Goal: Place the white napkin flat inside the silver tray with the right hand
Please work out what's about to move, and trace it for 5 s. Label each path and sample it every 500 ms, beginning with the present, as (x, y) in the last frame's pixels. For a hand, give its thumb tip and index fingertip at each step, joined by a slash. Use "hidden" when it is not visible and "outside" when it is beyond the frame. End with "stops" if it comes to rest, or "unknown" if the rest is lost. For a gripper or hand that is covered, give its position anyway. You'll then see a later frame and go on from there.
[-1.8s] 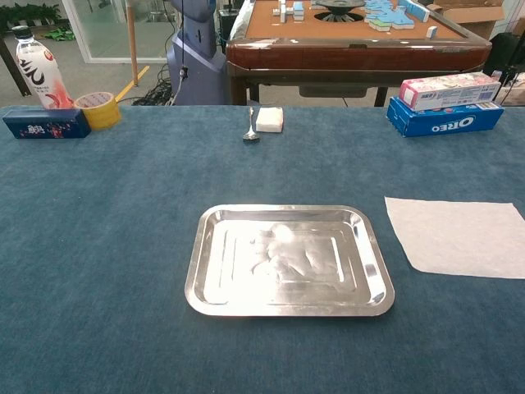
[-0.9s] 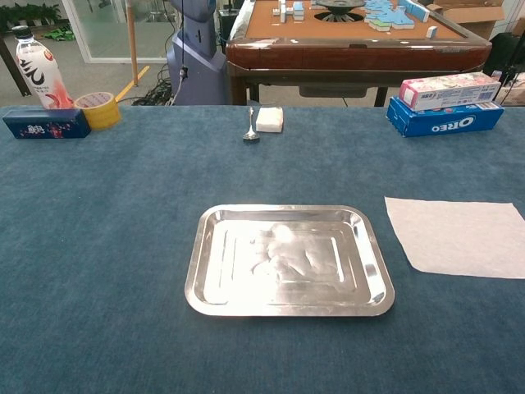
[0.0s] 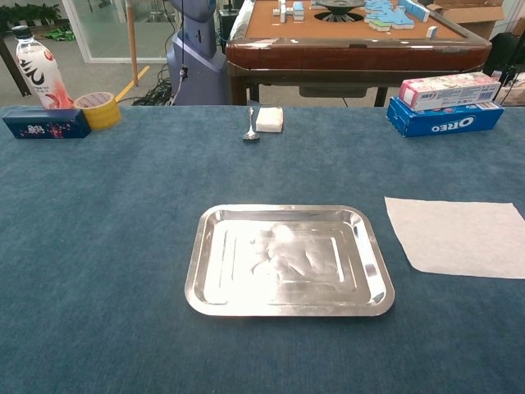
white napkin: (468, 237) (468, 237) (468, 237) (468, 237) (467, 237) (460, 233) (454, 230) (455, 231) (460, 226) (465, 215) (467, 208)
right robot hand: outside outside (523, 267)/(523, 217) (523, 269)/(516, 221) (523, 268)/(510, 220) (523, 265)/(511, 224) (523, 255)/(516, 232) (523, 244)/(522, 237) (523, 228)/(523, 227) (523, 207)/(523, 208) (523, 190)/(523, 192)

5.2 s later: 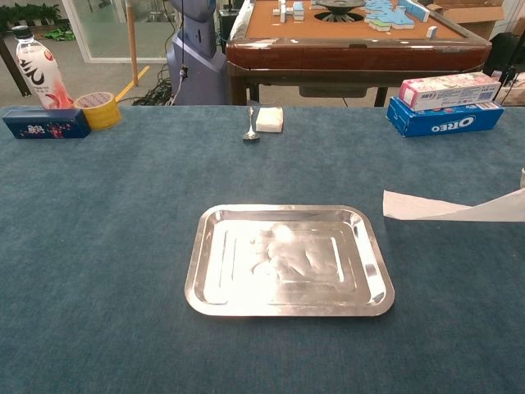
white napkin: (468, 207) (464, 204) (445, 200) (420, 201) (393, 216) (367, 228) (356, 239) (344, 247) (332, 257) (333, 259) (320, 252)
right robot hand: (523, 184)/(523, 186) (514, 172)/(505, 174) (476, 164)/(467, 168) (440, 163)/(430, 169) (408, 172)/(398, 178) (391, 177)/(380, 186) (387, 183)/(377, 195) (382, 189)/(373, 202) (381, 204)/(373, 216) (381, 202)/(374, 213) (372, 204)/(365, 213)

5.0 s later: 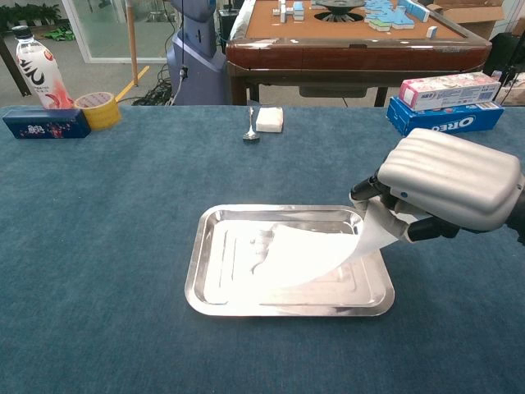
white napkin: (320, 252) (315, 256) (307, 256) (288, 255) (277, 255) (278, 256) (289, 258) (302, 259) stops
right robot hand: (372, 204)/(365, 213) (379, 261)/(340, 214) (370, 264)/(329, 213) (353, 264)/(311, 211) (337, 262)/(298, 208) (342, 264)/(298, 204) (367, 270)/(314, 202) (391, 277)/(336, 211) (404, 289)/(334, 214) (404, 291)/(331, 213) (387, 227)/(371, 258)

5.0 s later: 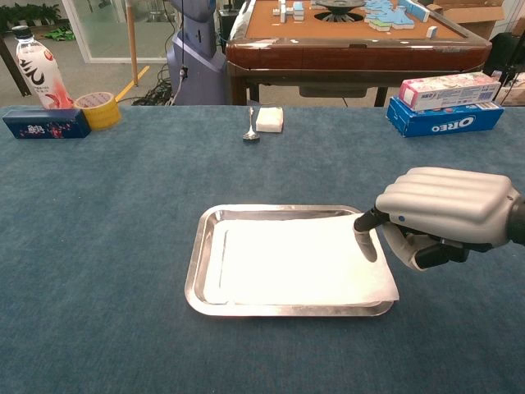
white napkin: (304, 260) (304, 260) (304, 260) (304, 260) (299, 259) (293, 258) (286, 258) stops
right robot hand: (387, 227)/(371, 258) (395, 240)/(361, 255) (385, 252)/(336, 255) (376, 265)/(330, 270) (365, 267)/(322, 273) (355, 266)/(313, 271) (346, 264)/(303, 268) (352, 257)/(307, 259) (377, 264)/(329, 266) (386, 273)/(340, 274) (386, 278)/(341, 281)

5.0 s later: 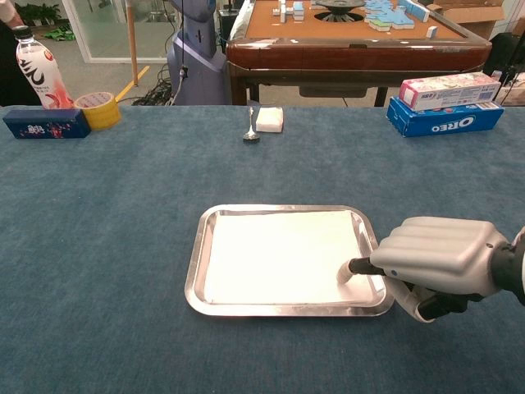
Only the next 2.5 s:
right robot hand: (386, 278)/(341, 281) (386, 282)/(339, 286) (382, 275)/(334, 277) (383, 253)/(331, 252) (436, 211)/(385, 175) outside

